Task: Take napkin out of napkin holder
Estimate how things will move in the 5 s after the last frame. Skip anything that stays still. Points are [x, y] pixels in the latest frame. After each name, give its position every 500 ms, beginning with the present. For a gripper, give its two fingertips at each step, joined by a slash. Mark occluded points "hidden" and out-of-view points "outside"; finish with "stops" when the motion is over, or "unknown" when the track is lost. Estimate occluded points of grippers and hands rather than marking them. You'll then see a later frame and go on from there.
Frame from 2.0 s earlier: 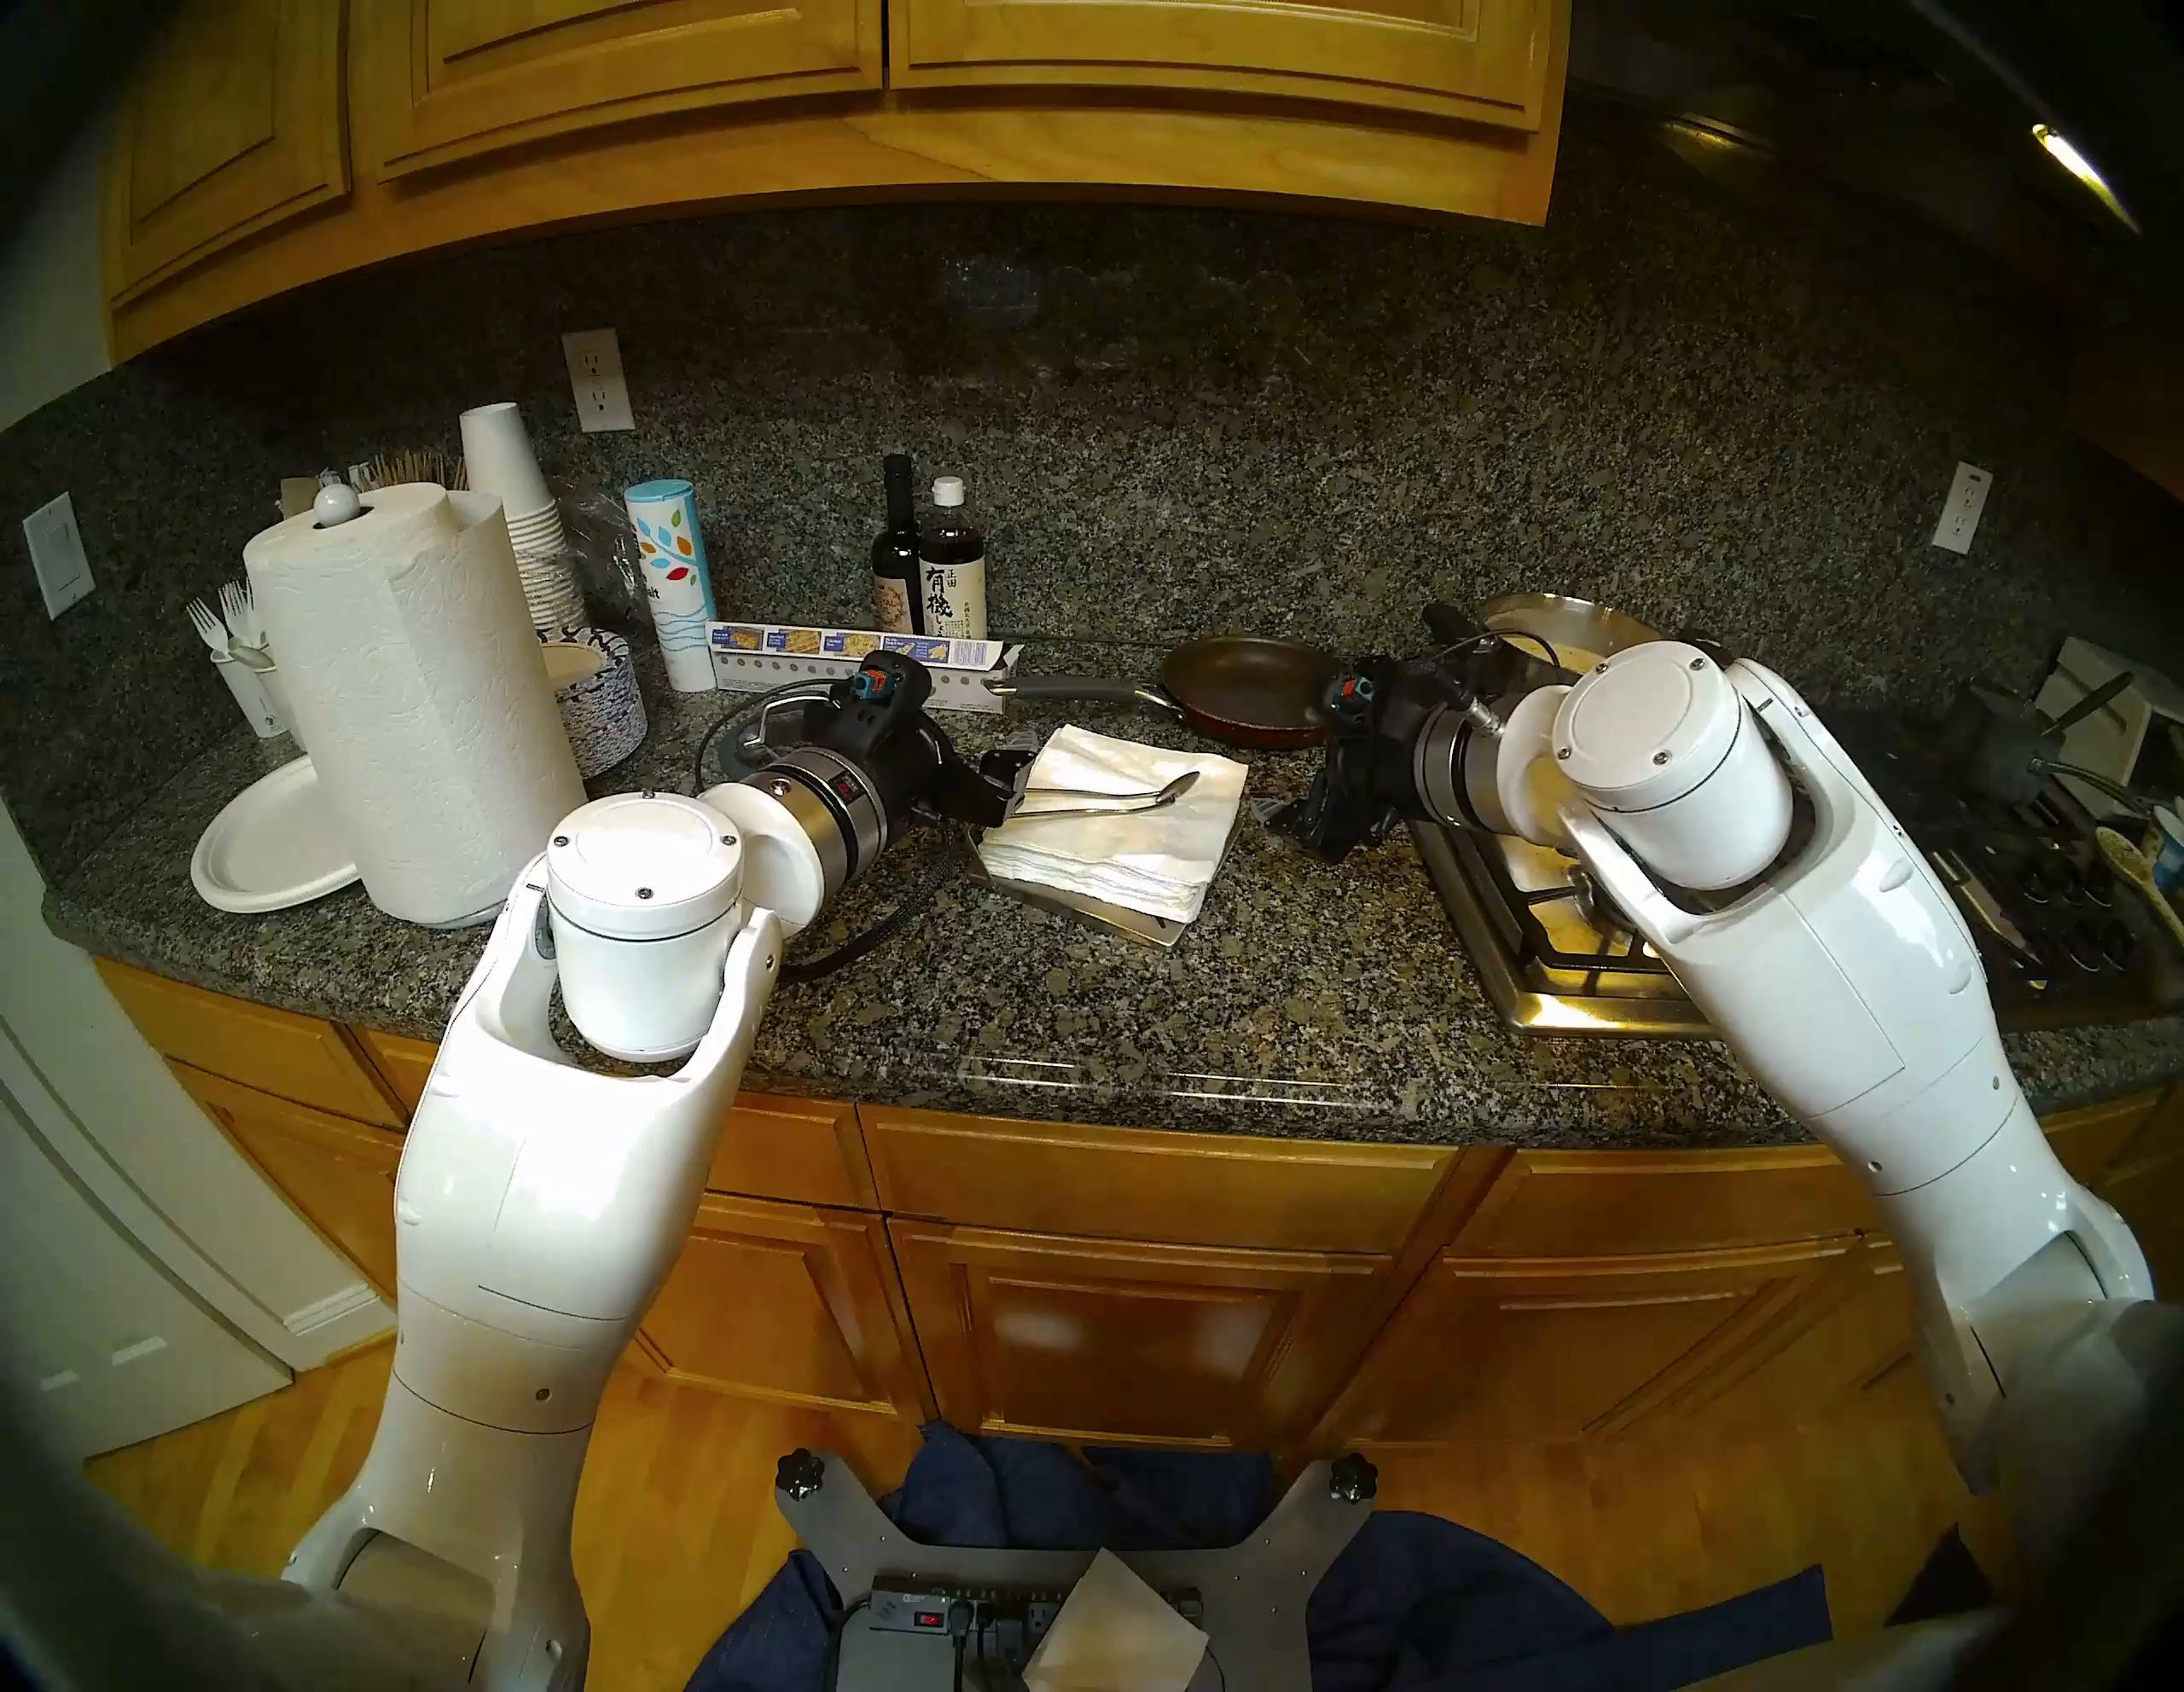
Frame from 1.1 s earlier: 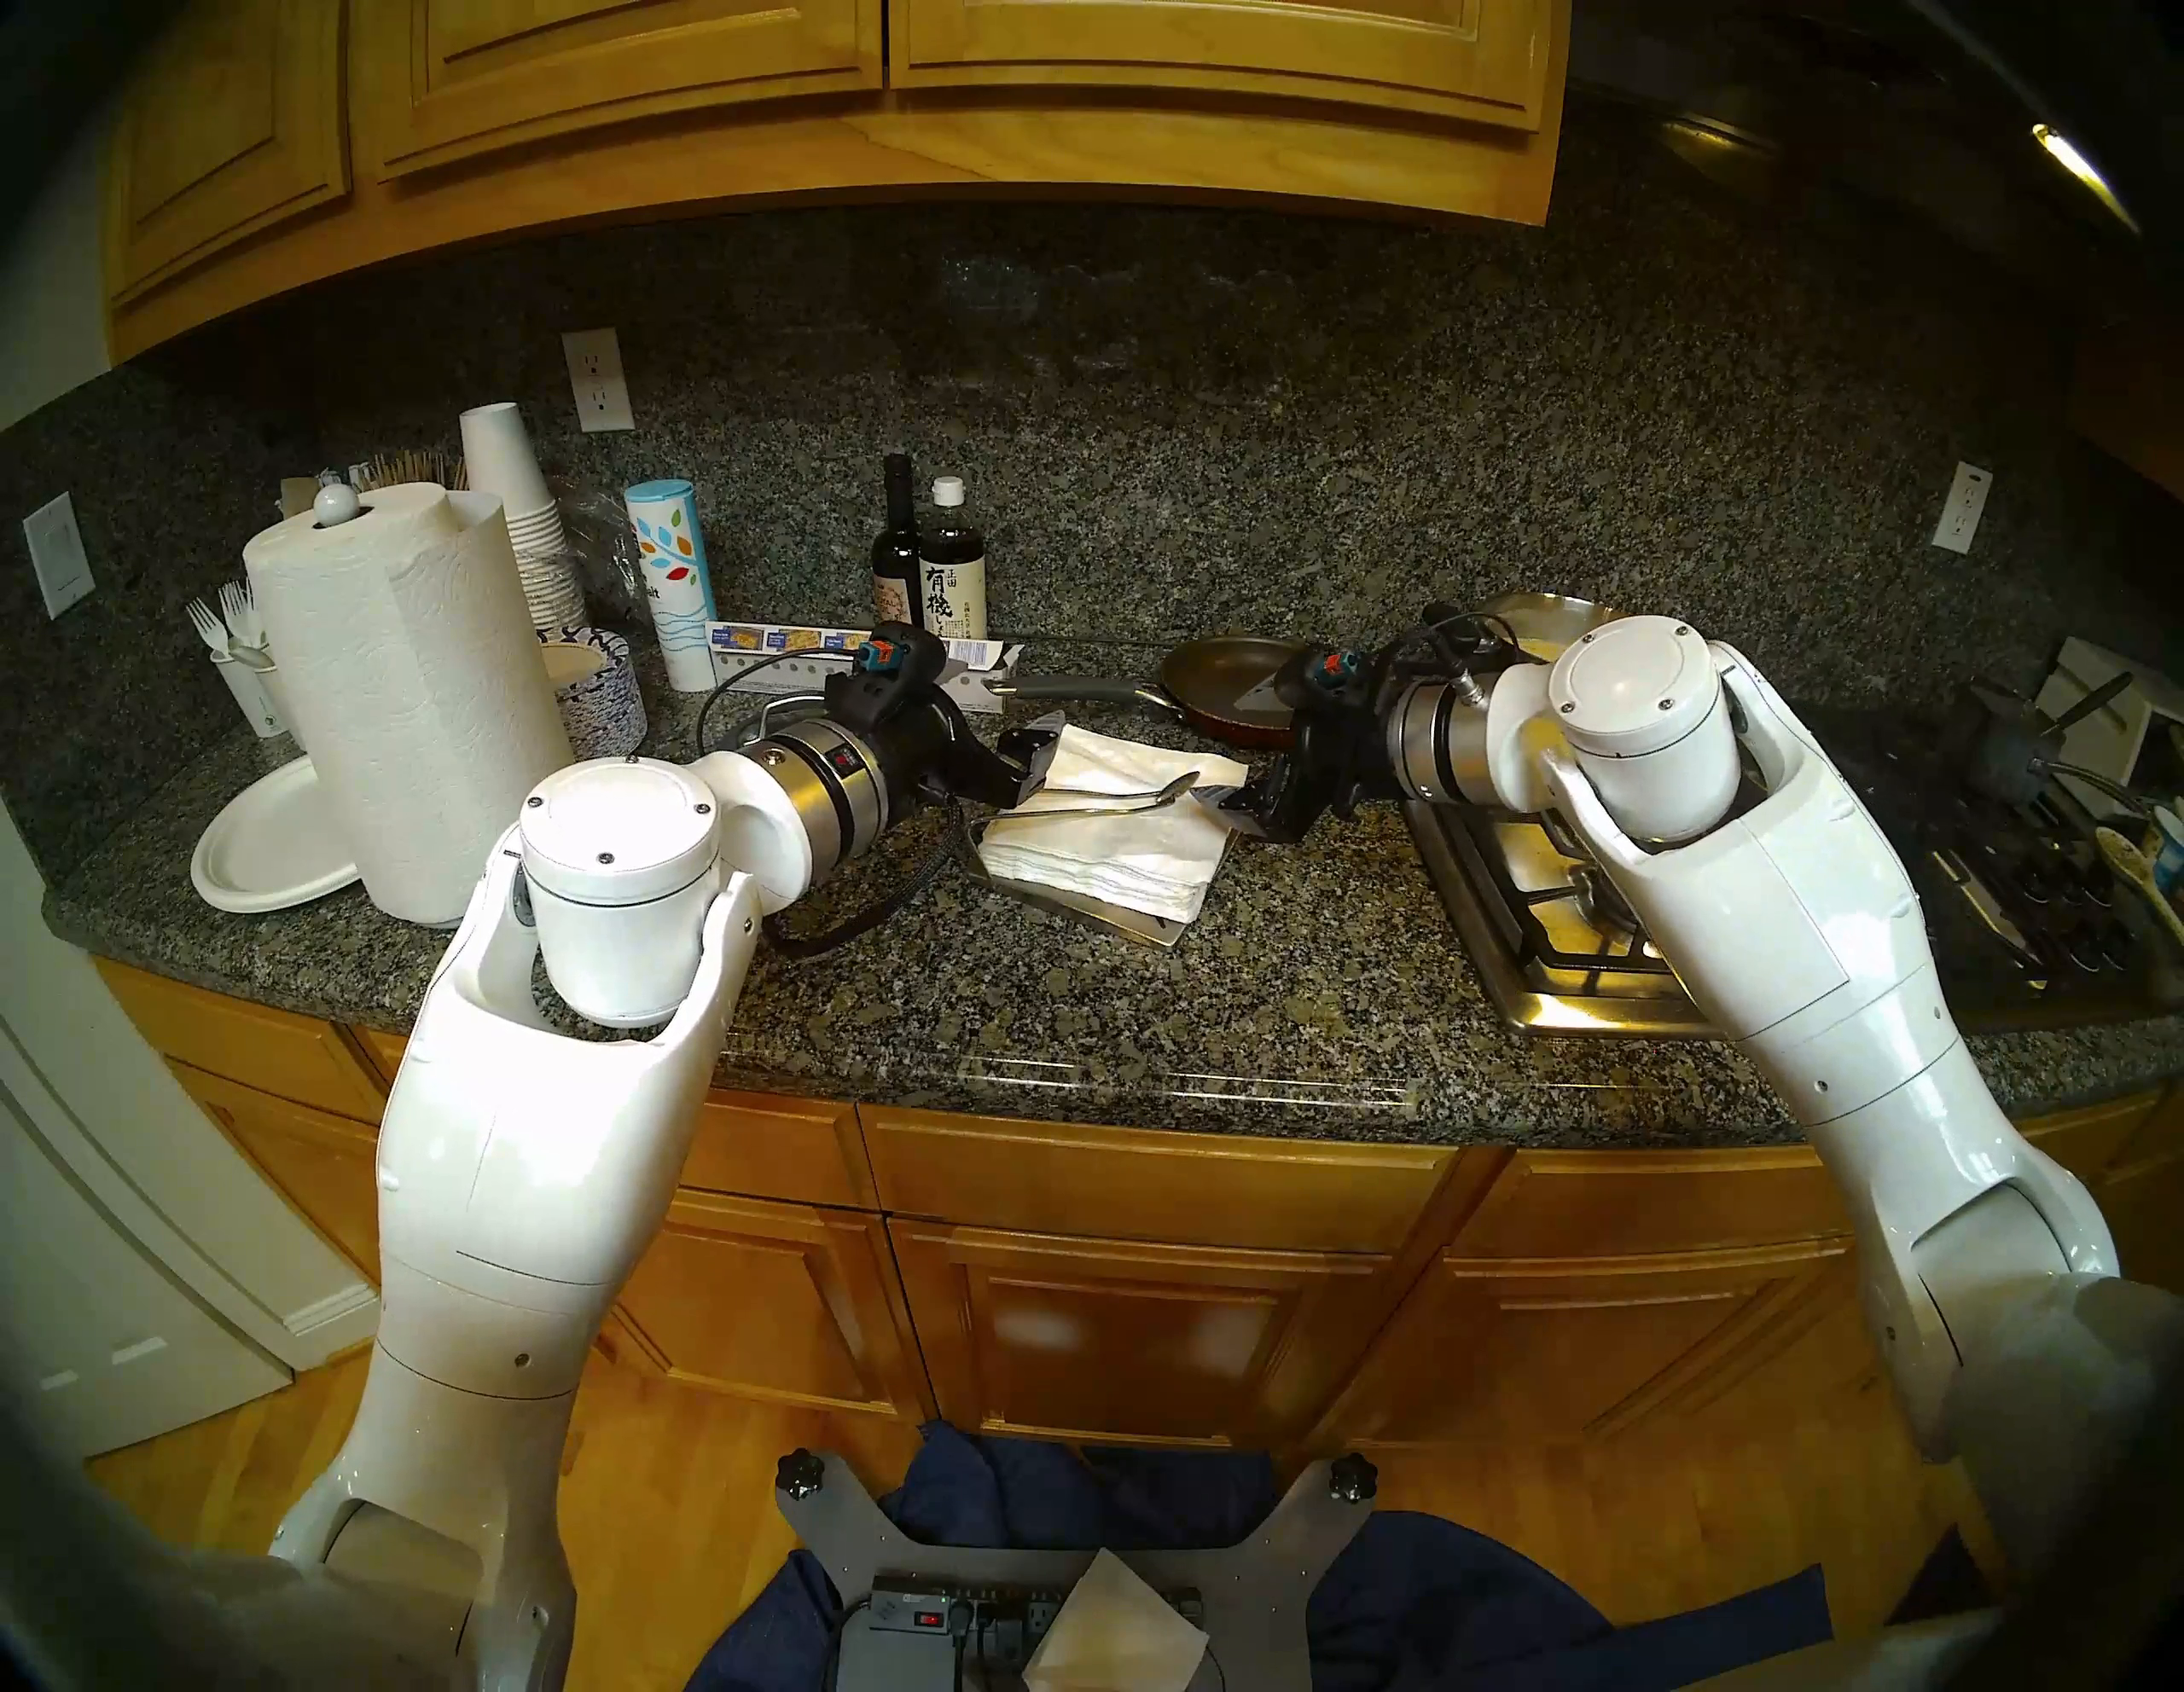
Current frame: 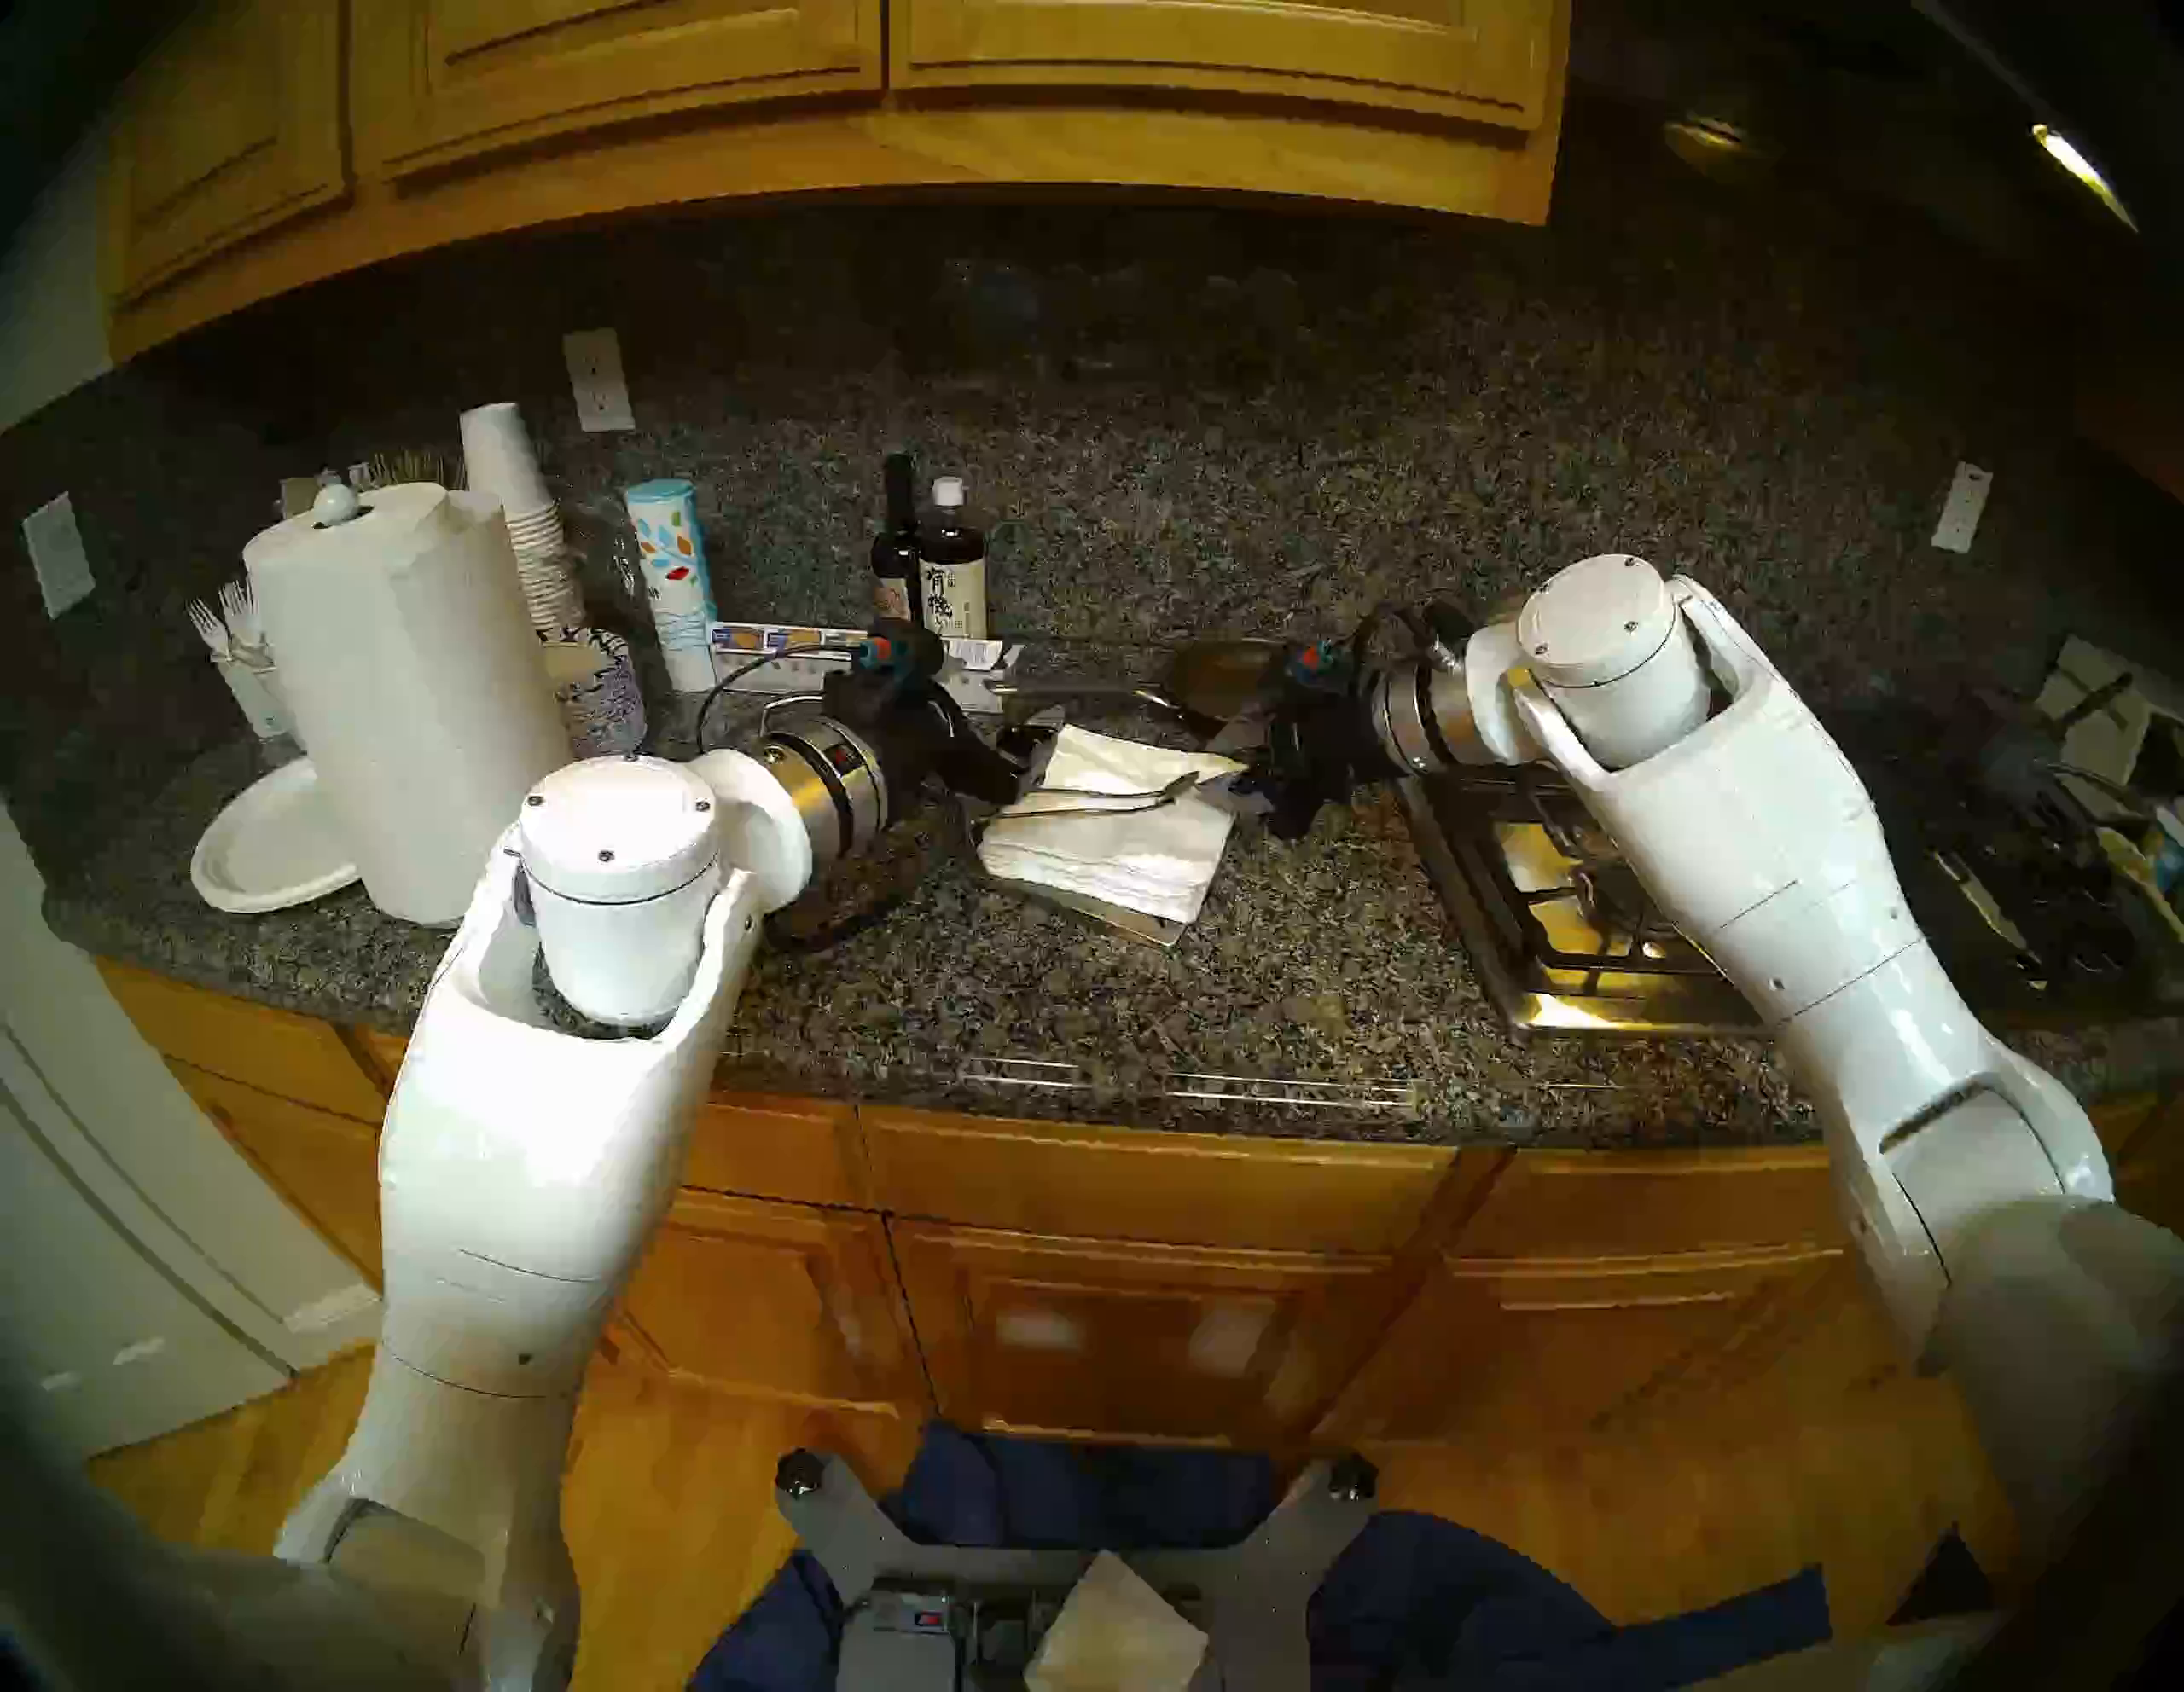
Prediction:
robot's right gripper: [1252, 736]/[1236, 787] [1242, 739]/[1230, 780] [1221, 746]/[1210, 796] [1208, 753]/[1203, 784] [1207, 741]/[1202, 772] [1222, 737]/[1213, 780] [1214, 753]/[1209, 791] [1216, 761]/[1214, 789] [1236, 727]/[1229, 768] [1232, 742]/[1228, 769] [1224, 755]/[1220, 782]

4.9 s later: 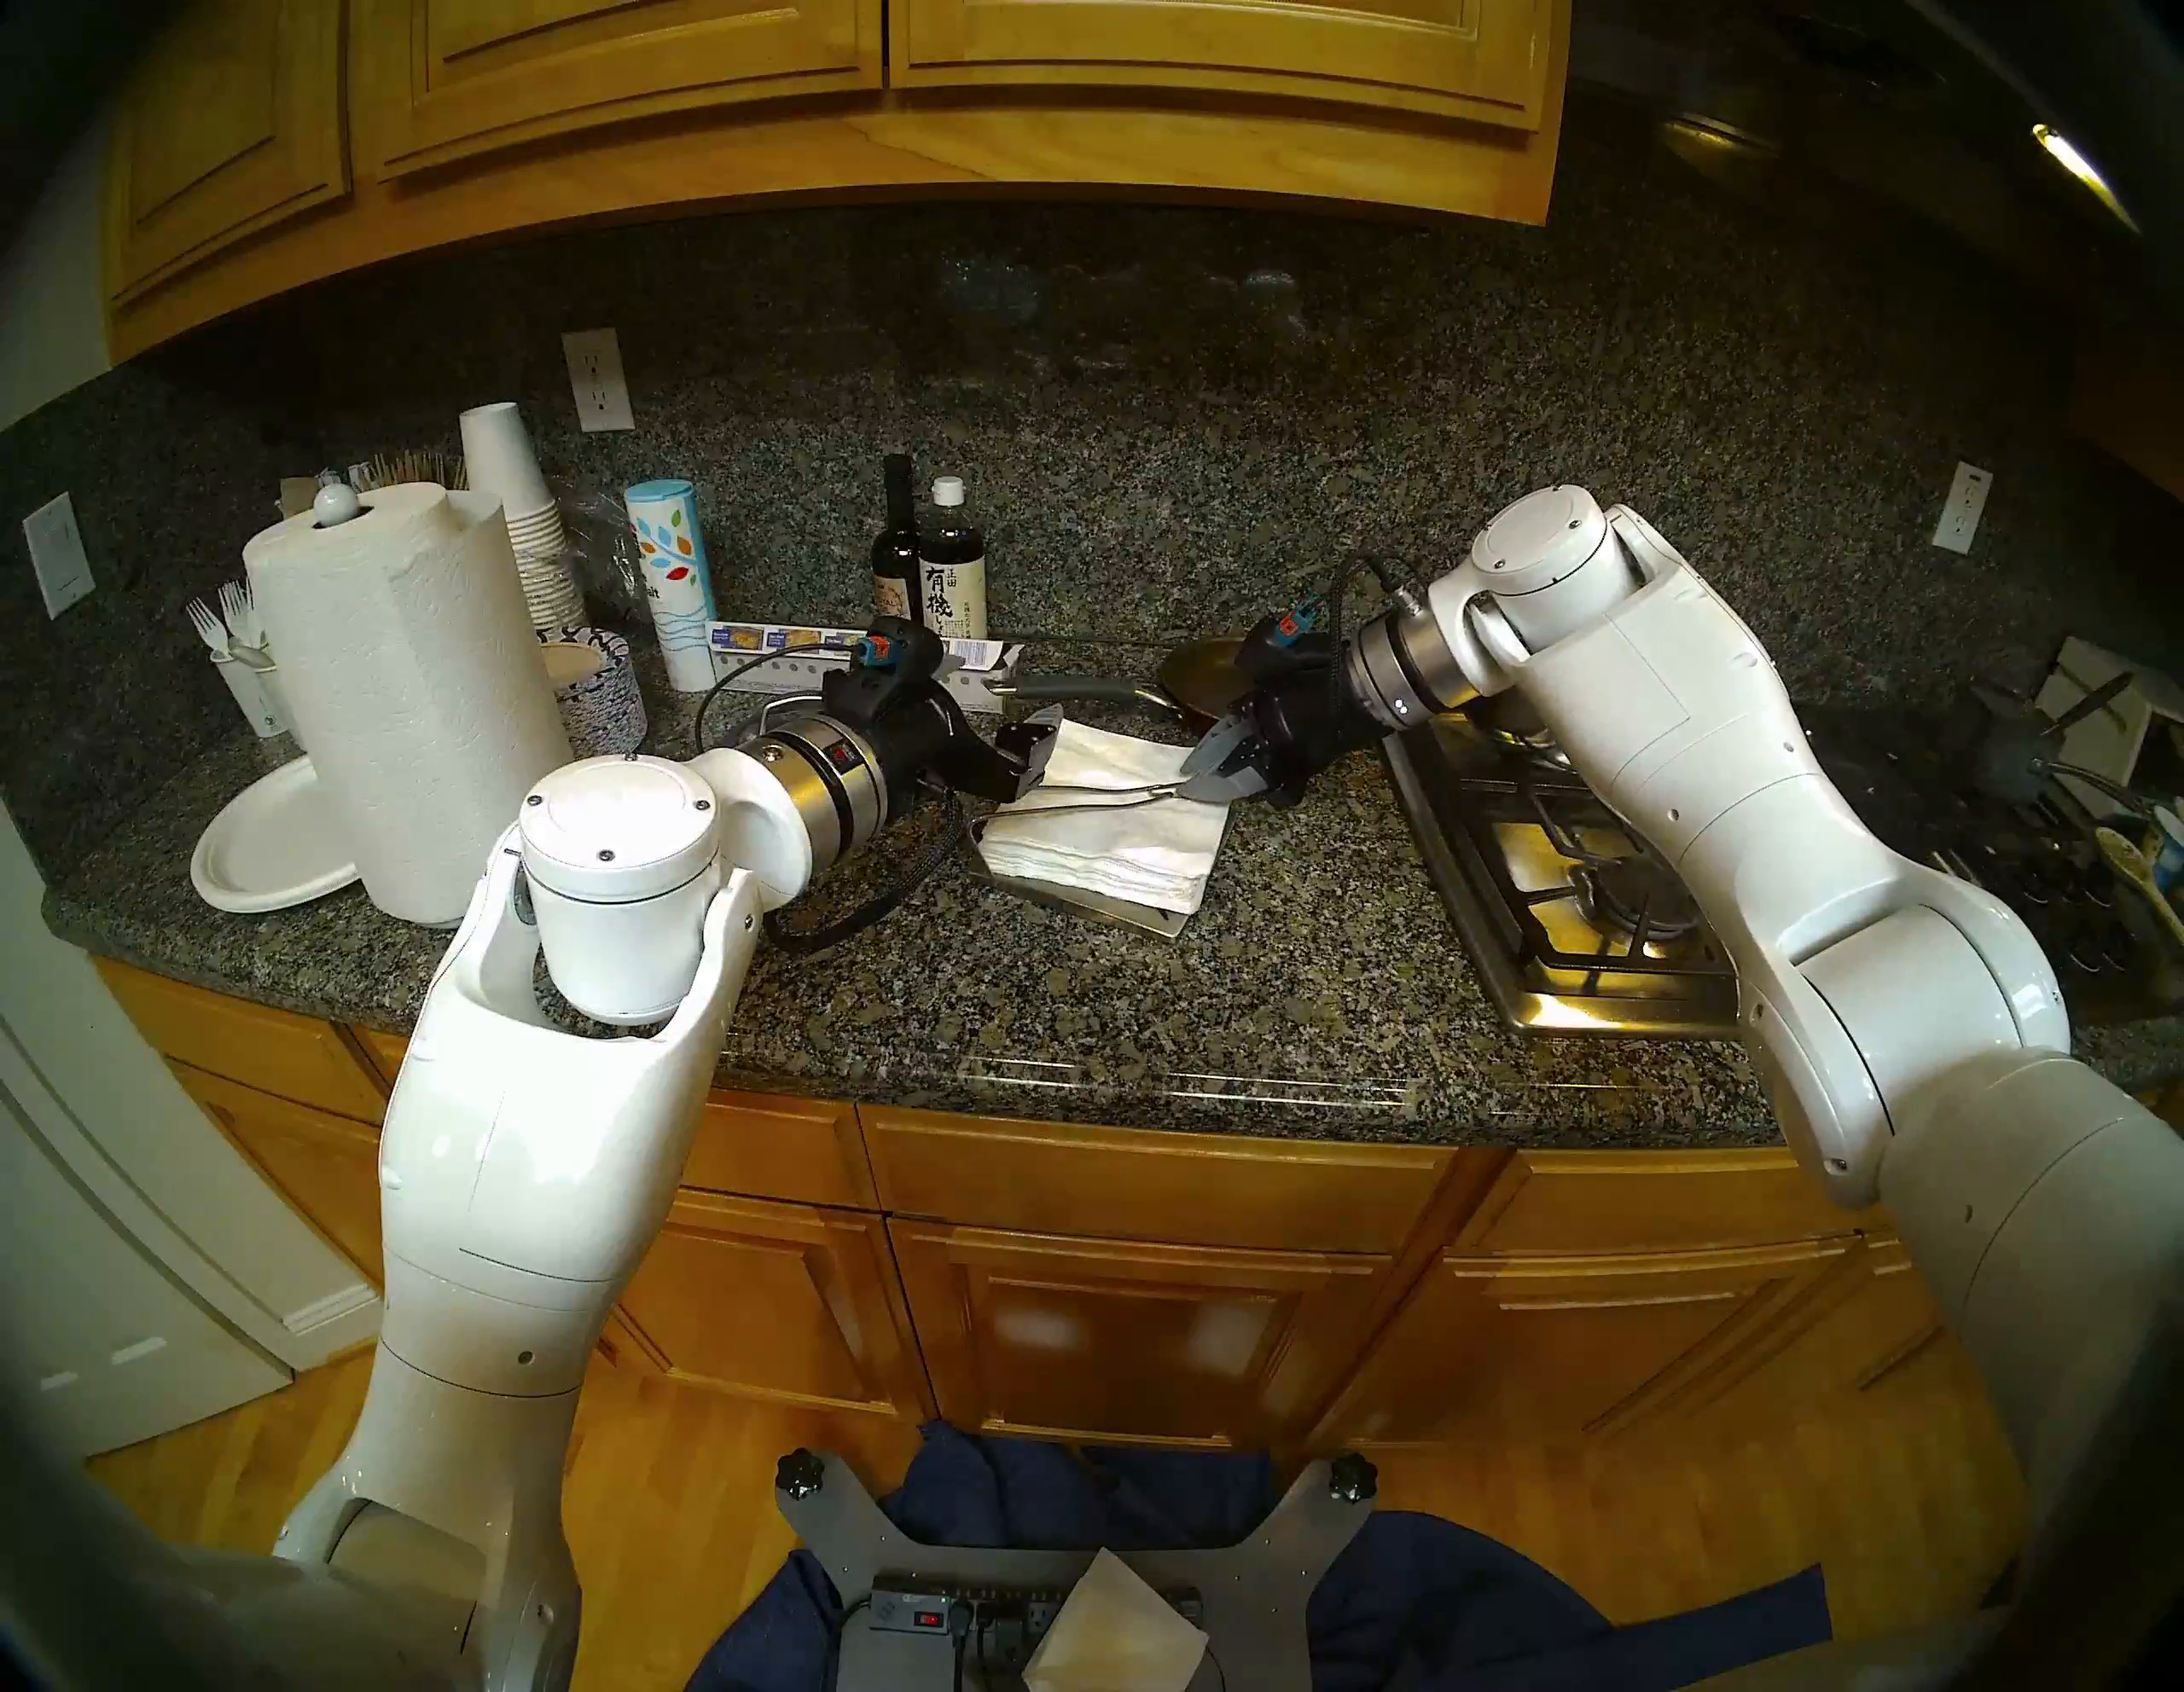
metal wire weight arm of napkin holder: [1099, 795] [1099, 795] [1096, 788] [1092, 774] [1082, 757] [1067, 744] [1051, 736] [1037, 730] [1025, 725] [994, 721] [972, 720]
robot's left gripper: [930, 671]/[1027, 720] [930, 671]/[1027, 720] [930, 671]/[1027, 720] [930, 671]/[1027, 720] [980, 709]/[1072, 765] [982, 711]/[1071, 771] [992, 689]/[1082, 756] [987, 670]/[1074, 747] [944, 662]/[1026, 739] [926, 654]/[1009, 729] [897, 651]/[988, 721]
robot's right gripper: [1224, 750]/[1221, 777] [1230, 765]/[1227, 789] [1228, 761]/[1226, 776] [1223, 731]/[1221, 743] [1209, 705]/[1208, 715] [1184, 677]/[1183, 688] [1165, 661]/[1164, 672] [1146, 650]/[1145, 662] [1136, 642]/[1135, 653] [1149, 625]/[1148, 638] [1173, 608]/[1165, 676]

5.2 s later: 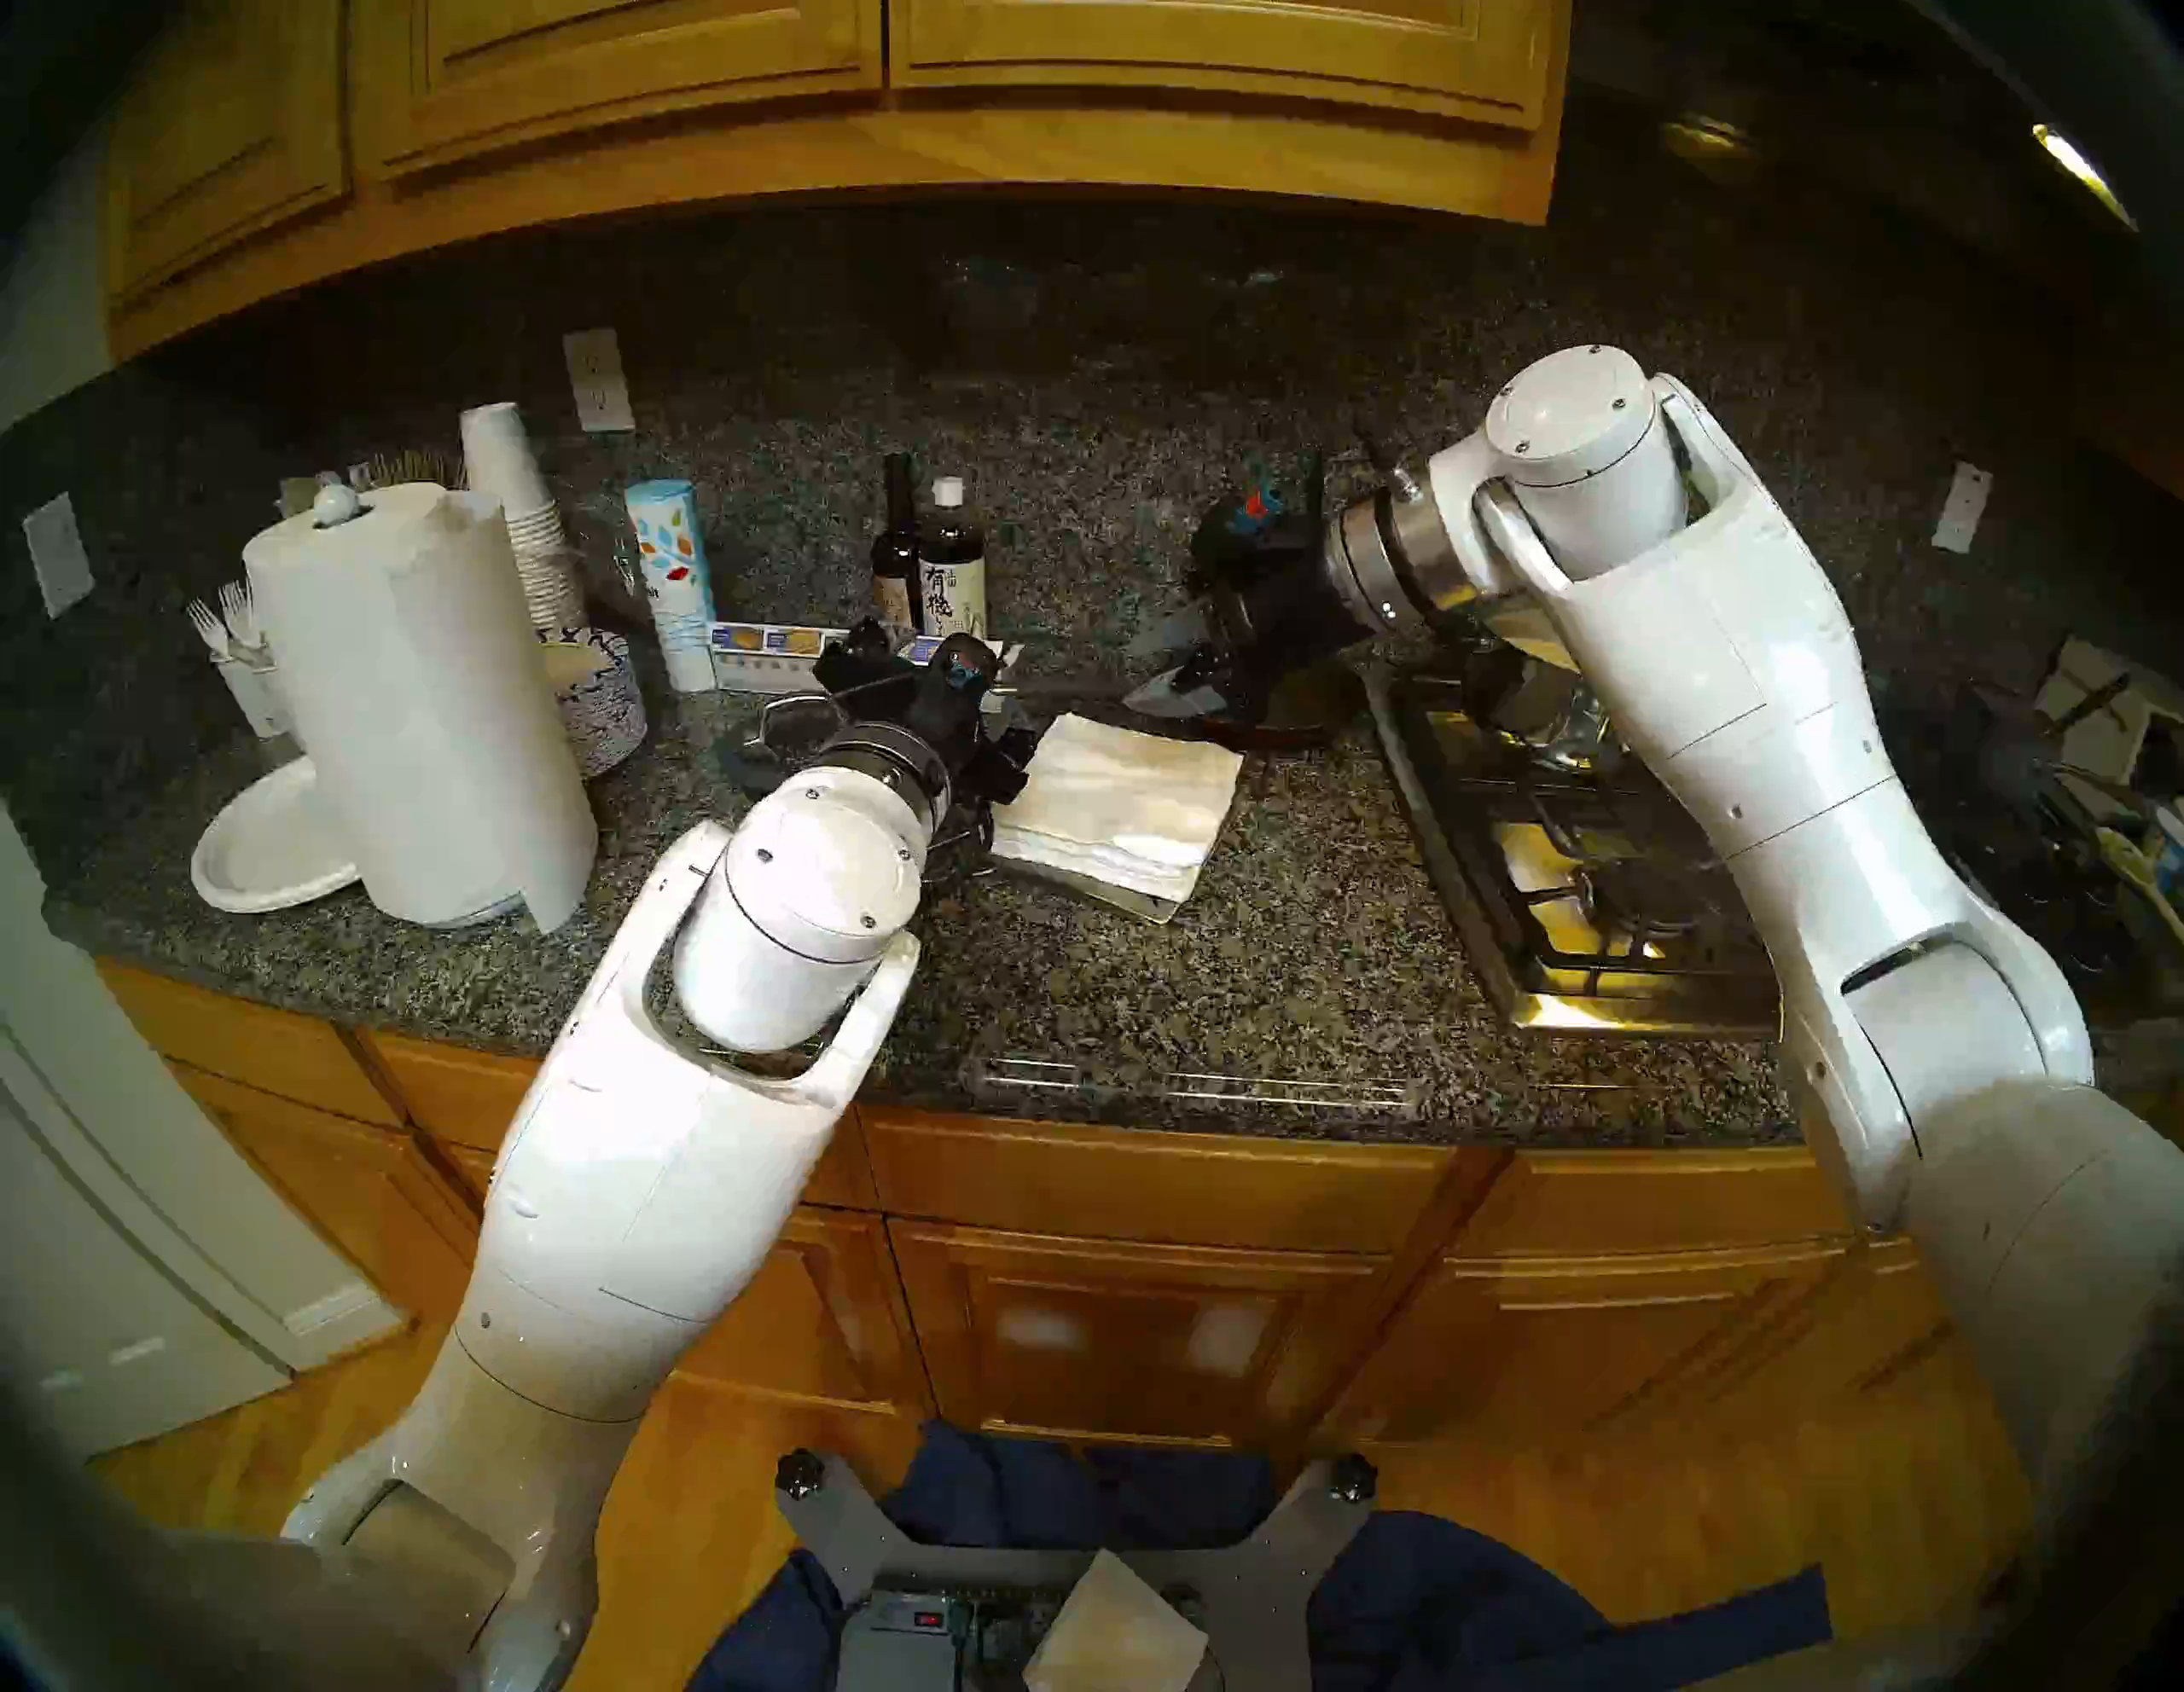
white paper napkin: [1119, 795] [1117, 795] [1115, 795] [1113, 795] [1113, 795] [1113, 795] [1116, 795] [1154, 802] [1217, 812] [1266, 814] [1275, 815]
robot's left gripper: [905, 648]/[1001, 715] [950, 657]/[1052, 715] [919, 664]/[1020, 719] stops
robot's right gripper: [1181, 627]/[1173, 691] [1194, 711]/[1189, 758] [1204, 767]/[1199, 805] [1215, 791]/[1210, 830] [1218, 803]/[1213, 844] [1213, 814]/[1210, 843] [1227, 792]/[1226, 800] [1277, 747]/[1277, 750] [1351, 716]/[1350, 718] [1396, 699]/[1396, 701] [1357, 729]/[1356, 732]

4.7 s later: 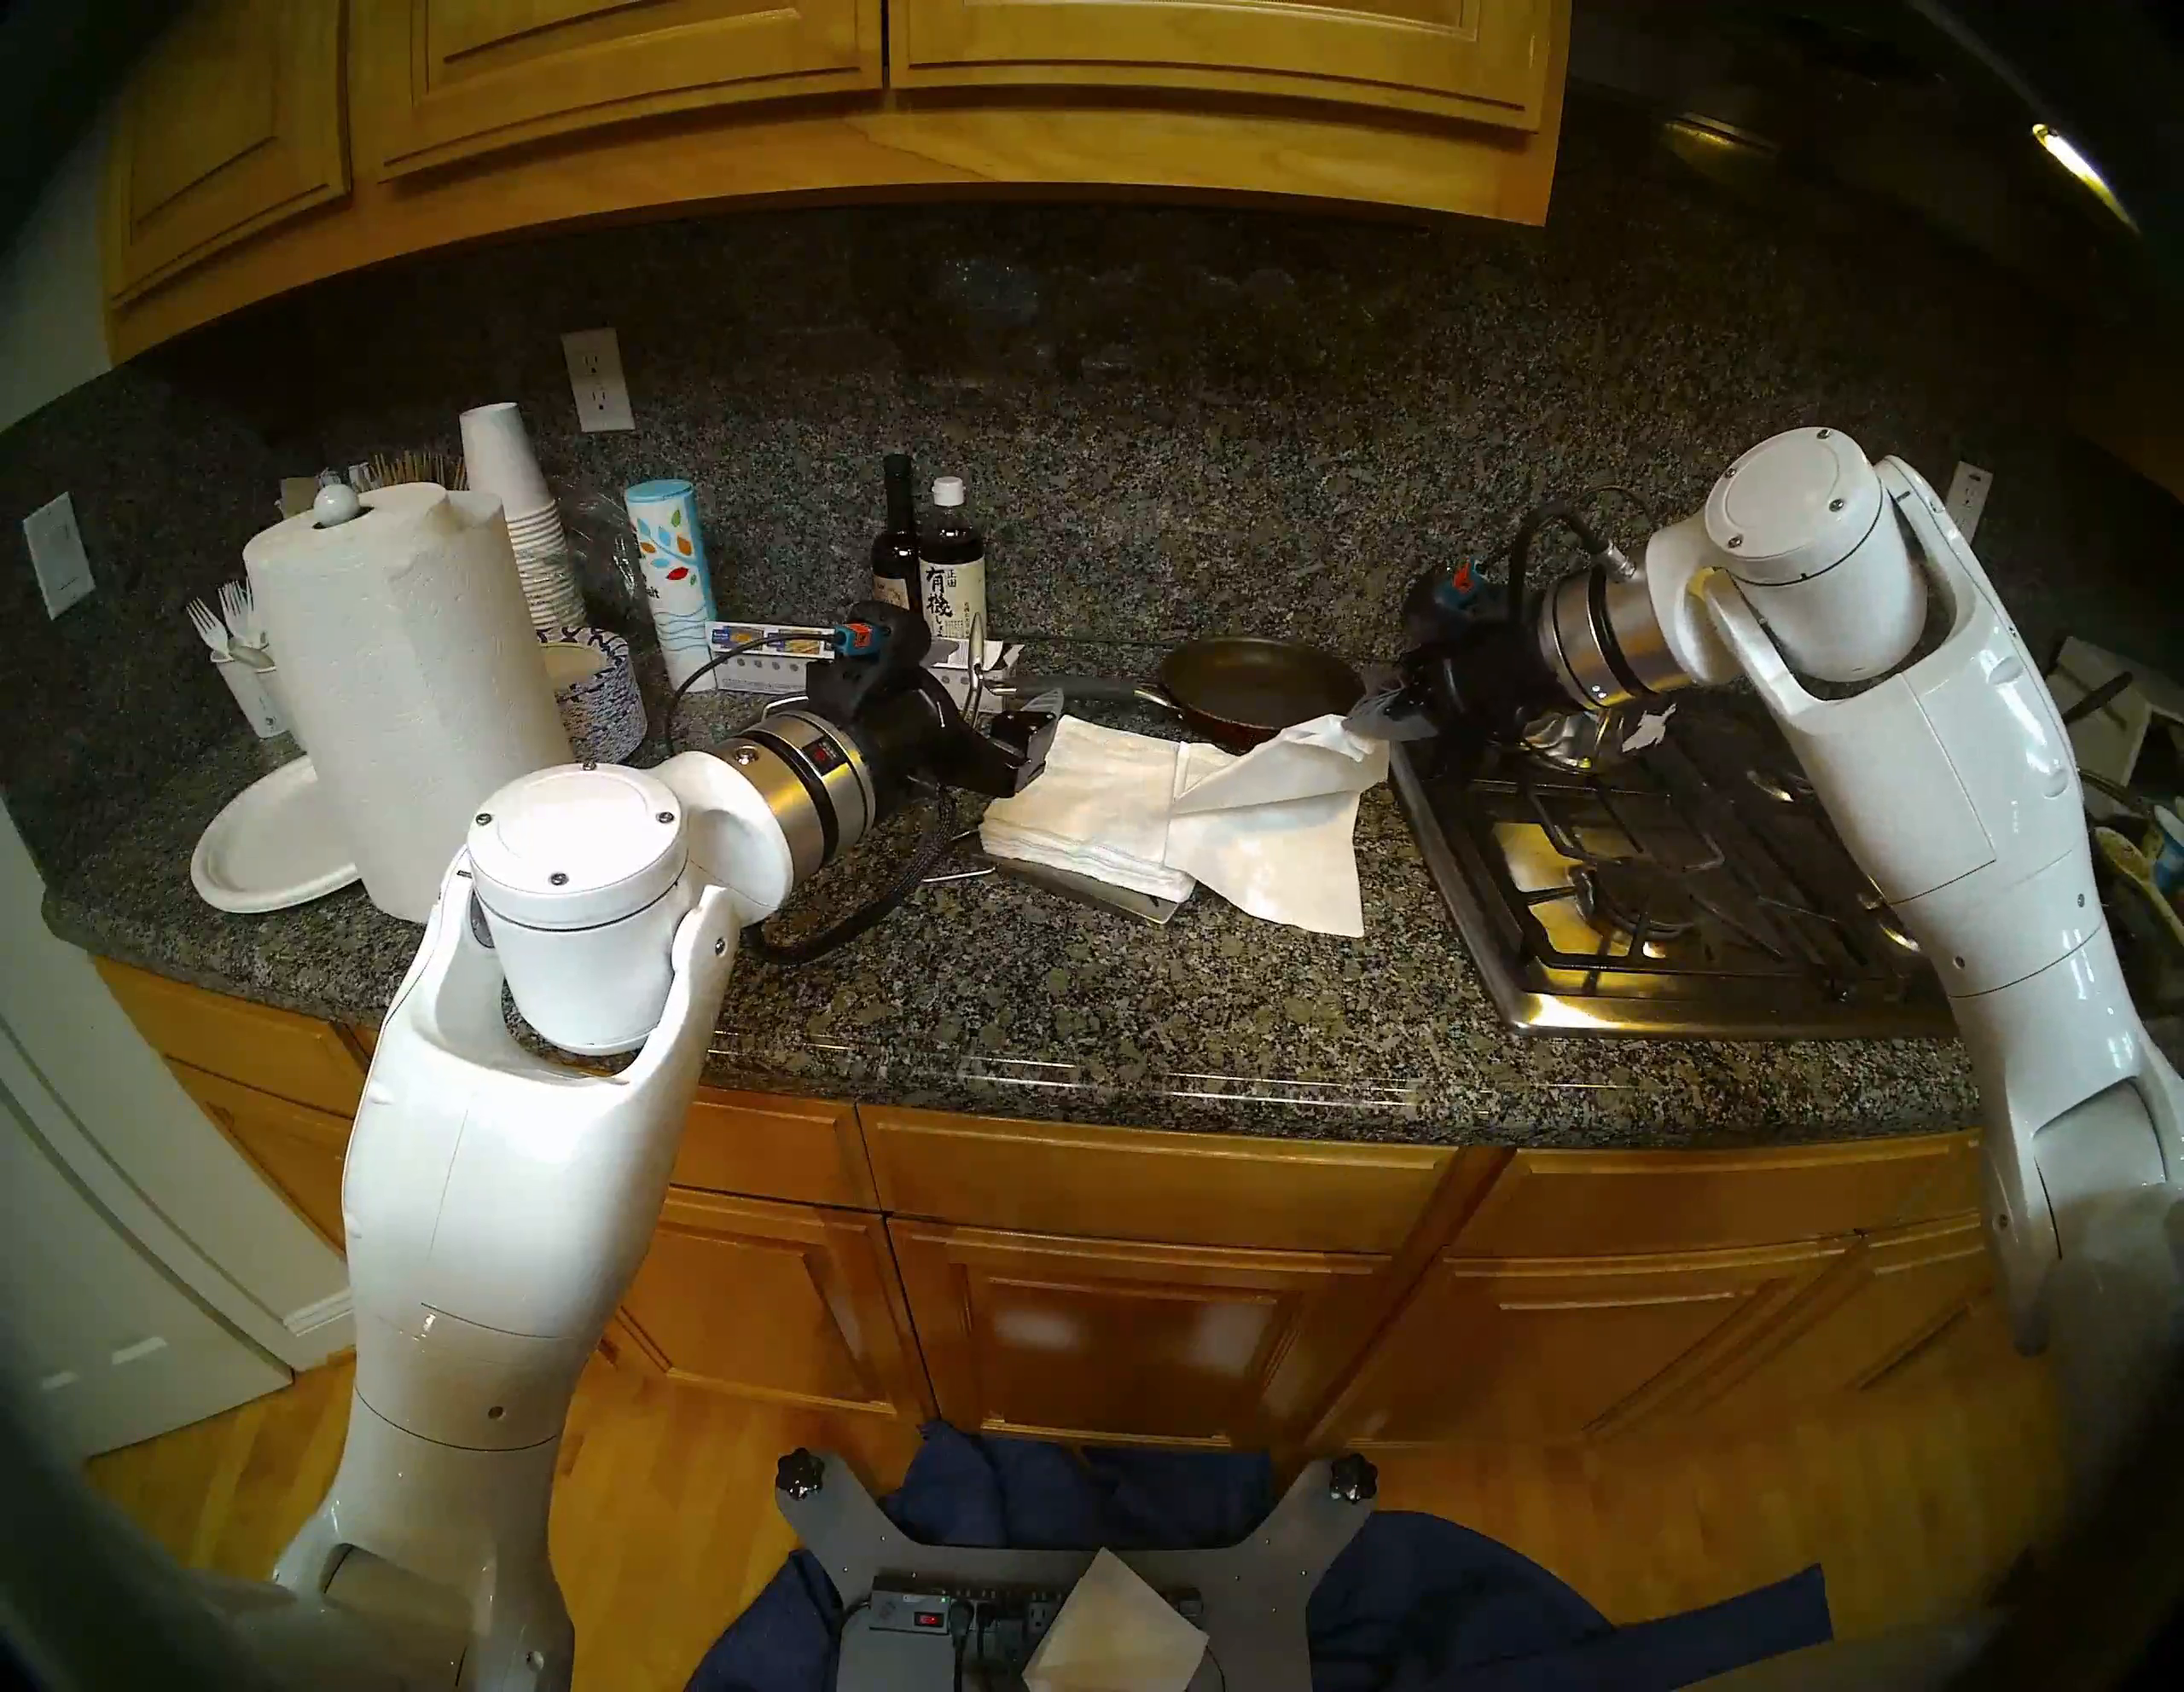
white paper napkin: [1276, 815] [1274, 815] [1289, 800] [1352, 796] [1410, 833] [1412, 860] [1407, 894] [1398, 923] stops
robot's left gripper: [921, 658]/[1025, 708] [919, 656]/[1023, 706] [919, 658]/[1024, 707] [945, 666]/[1048, 717] [953, 665]/[1056, 716] [959, 662]/[1062, 714] [965, 660]/[1068, 713] [968, 667]/[1070, 720] [971, 671]/[1072, 724] [988, 673]/[1089, 726] [955, 628]/[1061, 681]
robot's right gripper: [1396, 706]/[1395, 709] [1340, 721]/[1339, 723] [1378, 655]/[1377, 657] [1474, 586]/[1473, 589] [1540, 620]/[1539, 622] [1511, 667]/[1510, 669] [1489, 741]/[1489, 744] [1450, 833]/[1449, 837] [1471, 815]/[1464, 844] [1519, 723]/[1507, 771] [1476, 656]/[1454, 711]

